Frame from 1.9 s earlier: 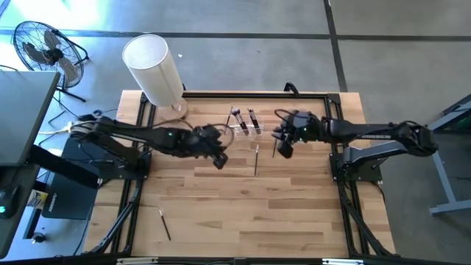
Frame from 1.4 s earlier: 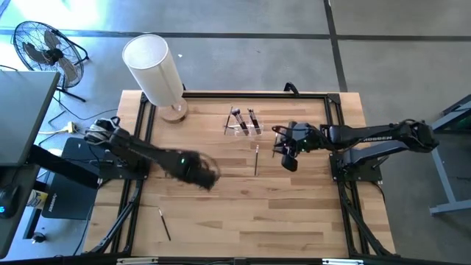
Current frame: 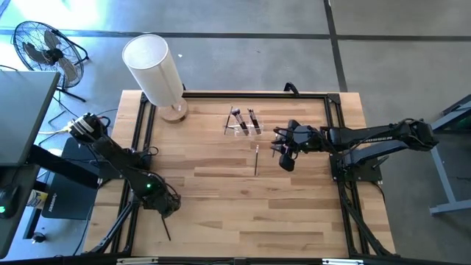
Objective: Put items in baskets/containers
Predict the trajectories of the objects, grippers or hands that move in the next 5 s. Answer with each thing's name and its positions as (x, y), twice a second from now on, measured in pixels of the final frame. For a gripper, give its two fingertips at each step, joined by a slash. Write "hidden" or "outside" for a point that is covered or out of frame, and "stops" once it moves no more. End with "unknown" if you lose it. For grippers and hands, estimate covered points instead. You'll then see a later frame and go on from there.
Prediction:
thin black makeup brush: (165, 224) (159, 225) (175, 217) (216, 185) (226, 130) (227, 119) stops
robot's left gripper: (156, 208)/(162, 209) (159, 207)/(161, 207) (168, 206)/(168, 206) (215, 173)/(215, 173) (244, 114)/(244, 114) (229, 103)/(229, 103) (232, 111)/(232, 111) (233, 113)/(233, 114) (233, 108)/(236, 114) (228, 134)/(229, 135) (219, 148)/(219, 148)
robot's right gripper: (270, 147)/(271, 144) (270, 147)/(271, 143) (270, 147)/(271, 143) (270, 160)/(271, 156) (270, 158)/(271, 155) (272, 143)/(274, 140) (274, 135)/(276, 133) (272, 134)/(275, 131) (274, 131)/(277, 128) (278, 123)/(281, 120) (279, 125)/(283, 124)

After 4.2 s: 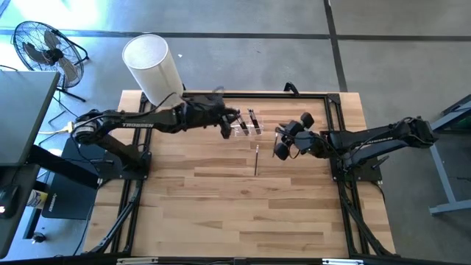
round-headed black makeup brush: (275, 142) (275, 142) (275, 142) (275, 142) (279, 144) (287, 143) (272, 122) (259, 115) (258, 126) stops
robot's left gripper: (237, 110)/(240, 115) (224, 142)/(224, 143) (215, 148)/(215, 148) (208, 148)/(208, 148) (205, 148)/(205, 148) (205, 147)/(205, 147) (207, 146)/(207, 146) (207, 147)/(207, 147) (208, 146)/(208, 146) (209, 146)/(209, 146) (211, 145)/(211, 145)
robot's right gripper: (276, 128)/(278, 125) (278, 122)/(281, 119) (280, 124)/(283, 123) (275, 125)/(279, 125) (276, 133)/(280, 133) (286, 136)/(286, 136) (278, 114)/(278, 114) (251, 96)/(251, 96) (244, 114)/(244, 114) (248, 117)/(250, 112) (262, 114)/(264, 110)

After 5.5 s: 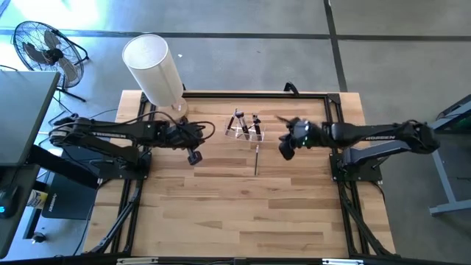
slim black and silver makeup brush: (256, 160) (256, 160) (256, 160) (257, 159) (256, 157) (254, 155) (252, 154) (251, 153) (248, 152) (243, 153) (240, 155)
robot's left gripper: (205, 141)/(205, 141) (203, 141)/(203, 141) (198, 144)/(198, 144) (198, 147)/(198, 147) (198, 147)/(198, 147) (199, 147)/(199, 147) (200, 146)/(200, 146) (204, 145)/(204, 145) (207, 145)/(207, 145) (217, 147)/(217, 154) (225, 147)/(224, 156)
robot's right gripper: (279, 138)/(279, 138) (272, 164)/(272, 164) (259, 160)/(260, 159) (257, 163)/(261, 162) (265, 164)/(266, 164) (267, 158)/(269, 156) (265, 160)/(266, 157) (262, 161)/(262, 160) (262, 161)/(262, 161) (253, 161)/(253, 161) (249, 159)/(249, 159)

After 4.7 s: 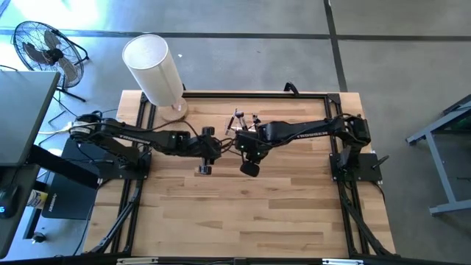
slim black and silver makeup brush: (241, 155) (239, 155) (237, 154) (235, 154) (235, 154) (235, 154) (235, 155) (239, 141) (240, 136) (242, 135) (247, 134)
robot's left gripper: (222, 147)/(221, 155) (225, 147)/(224, 155) (225, 149)/(224, 153) (223, 153)/(223, 153) (222, 153)/(222, 154) (220, 155)/(220, 155) (233, 158)/(233, 158) (240, 141)/(241, 141) (242, 137)/(242, 137) (242, 138)/(242, 138) (239, 133)/(239, 138)
robot's right gripper: (251, 159)/(251, 159) (245, 158)/(245, 158) (242, 158)/(242, 158) (240, 157)/(240, 157) (237, 157)/(238, 156) (241, 154)/(244, 148) (258, 157)/(261, 154) (255, 139)/(256, 136) (241, 133)/(243, 130) (239, 128)/(239, 128) (241, 131)/(241, 131)

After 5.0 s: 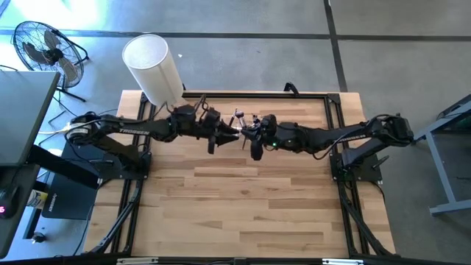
slim black and silver makeup brush: (247, 134) (252, 132) (253, 130) stops
robot's left gripper: (239, 133)/(239, 138) (231, 129)/(231, 133) (231, 129)/(231, 133) (231, 129)/(231, 133) (221, 129)/(221, 130) (206, 144)/(206, 144) (190, 153)/(190, 153) (184, 155)/(184, 155) (186, 158)/(186, 158) (186, 154)/(186, 154) (187, 150)/(187, 150)
robot's right gripper: (241, 131)/(241, 131) (253, 113)/(253, 113) (257, 116)/(258, 116) (255, 119)/(260, 115) (262, 122)/(263, 121) (262, 136)/(262, 135) (262, 136)/(262, 136) (262, 136)/(262, 136) (262, 137)/(262, 137) (261, 142)/(262, 142) (261, 141)/(261, 141)

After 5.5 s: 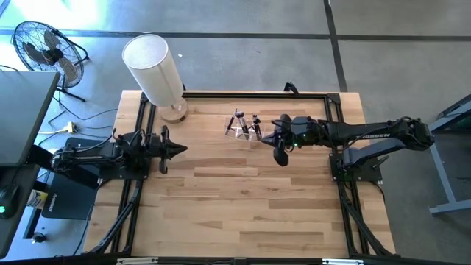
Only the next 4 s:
robot's right gripper: (261, 141)/(261, 141) (267, 151)/(267, 151) (288, 154)/(288, 154) (295, 164)/(295, 164) stops

